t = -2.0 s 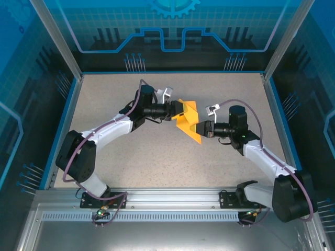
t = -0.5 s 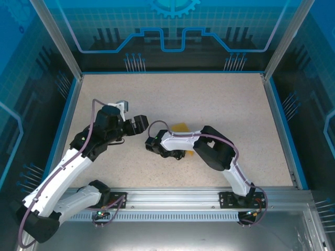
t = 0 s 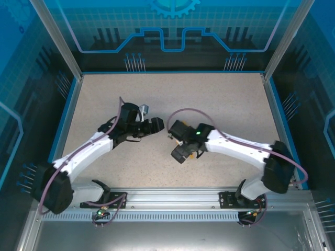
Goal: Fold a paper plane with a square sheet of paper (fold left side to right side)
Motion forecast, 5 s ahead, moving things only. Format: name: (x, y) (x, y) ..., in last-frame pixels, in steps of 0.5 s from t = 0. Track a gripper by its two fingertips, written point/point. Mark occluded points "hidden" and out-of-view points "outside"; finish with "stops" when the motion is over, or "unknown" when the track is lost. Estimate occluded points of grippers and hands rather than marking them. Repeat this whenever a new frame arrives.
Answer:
robot's left gripper: (152, 130)/(163, 126) (173, 140)/(182, 136) (180, 135)/(184, 133) (175, 132)/(175, 132) (174, 130)/(174, 130) (174, 132)/(174, 132) (169, 134)/(175, 133) (173, 145)/(182, 149) (184, 151)/(194, 157) (182, 151)/(191, 157) (183, 152)/(188, 156)
robot's right gripper: (179, 155)/(192, 141) (191, 137)/(207, 133) (191, 138)/(206, 135) (189, 134)/(200, 133) (187, 130)/(190, 129) (188, 130)/(189, 129) (190, 132)/(190, 132) (193, 132)/(193, 132) stops

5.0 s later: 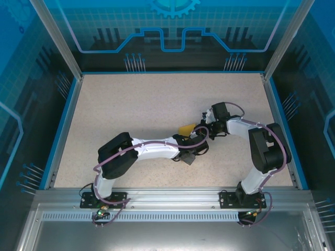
robot's left gripper: (183, 152)/(188, 156) (184, 153)/(187, 155) (186, 155)/(187, 155) (190, 154)/(190, 154) (189, 154)/(189, 154) (190, 152)/(190, 152) (189, 151)/(189, 151) (189, 150)/(189, 150) (188, 151)/(189, 151) (187, 149)/(190, 148) (184, 147)/(189, 146)
robot's right gripper: (193, 134)/(193, 134) (192, 135)/(192, 135) (192, 127)/(198, 130) (203, 125)/(214, 129) (202, 132)/(212, 135) (193, 137)/(200, 139) (190, 139)/(196, 142) stops

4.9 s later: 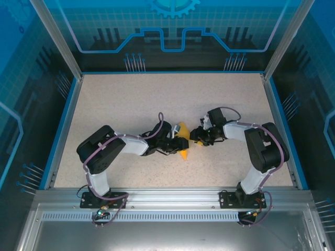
orange folded paper: (181, 138) (181, 138) (181, 138) (177, 139) (176, 139) (177, 138) (179, 138) (179, 138) (178, 138) (179, 145) (181, 145)
robot's left gripper: (185, 148)/(189, 147) (180, 143)/(184, 142) (178, 145)/(180, 144) (178, 146)/(178, 146) (178, 145)/(178, 145) (178, 145)/(178, 145) (178, 145)/(178, 145) (178, 145)/(178, 145) (176, 142)/(179, 141) (170, 143)/(174, 143) (171, 144)/(174, 143)
robot's right gripper: (189, 140)/(195, 142) (189, 140)/(195, 142) (189, 139)/(194, 142) (179, 140)/(184, 142) (179, 140)/(184, 141) (180, 136)/(185, 138) (180, 138)/(184, 140) (180, 137)/(185, 138) (185, 136)/(185, 136) (184, 146)/(187, 147) (180, 141)/(185, 143)

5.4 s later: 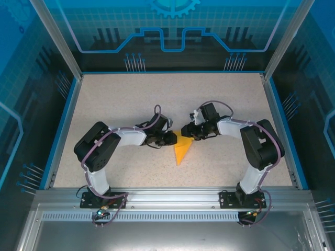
robot's left gripper: (173, 142)/(176, 141) (170, 140)/(176, 140) (182, 153)/(191, 159) (183, 152)/(191, 157) (183, 154)/(186, 156) (183, 156)/(184, 157) (183, 154)/(184, 154) stops
robot's right gripper: (181, 135)/(185, 137) (186, 134)/(186, 134) (187, 136)/(187, 136) (187, 137)/(187, 137) (187, 136)/(187, 137) (186, 127)/(193, 130) (195, 132)/(204, 135) (190, 139)/(196, 142) (185, 141)/(192, 143) stops

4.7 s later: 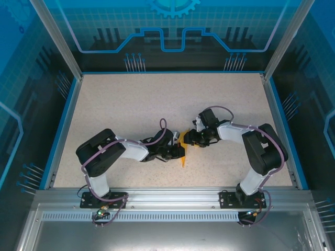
robot's left gripper: (185, 154)/(185, 154) (183, 154)/(185, 154) (181, 154)/(185, 153) (174, 146)/(179, 144) (179, 146)/(182, 144) (181, 144)/(181, 144) stops
robot's right gripper: (185, 143)/(192, 145) (185, 143)/(192, 145) (185, 143)/(192, 145) (185, 143)/(192, 145) (185, 143)/(192, 145) (185, 143)/(192, 145) (184, 143)/(192, 145) (184, 139)/(189, 140) (180, 137)/(183, 137) (180, 138)/(183, 139) (181, 139)/(184, 140)

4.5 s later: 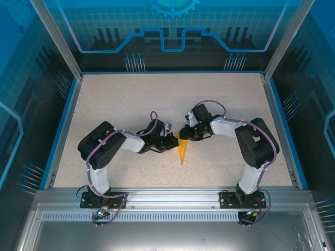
robot's left gripper: (179, 145)/(179, 145) (179, 145)/(179, 145) (176, 142)/(178, 141) (185, 148)/(186, 147) (185, 153)/(186, 153) (185, 156)/(186, 155) stops
robot's right gripper: (180, 138)/(183, 139) (181, 139)/(184, 140) (182, 140)/(185, 140) (182, 140)/(185, 140) (182, 140)/(185, 140) (182, 140)/(185, 140) (182, 140)/(185, 140) (183, 137)/(183, 137) (181, 145)/(182, 145) (181, 140)/(182, 140) (182, 139)/(182, 139)

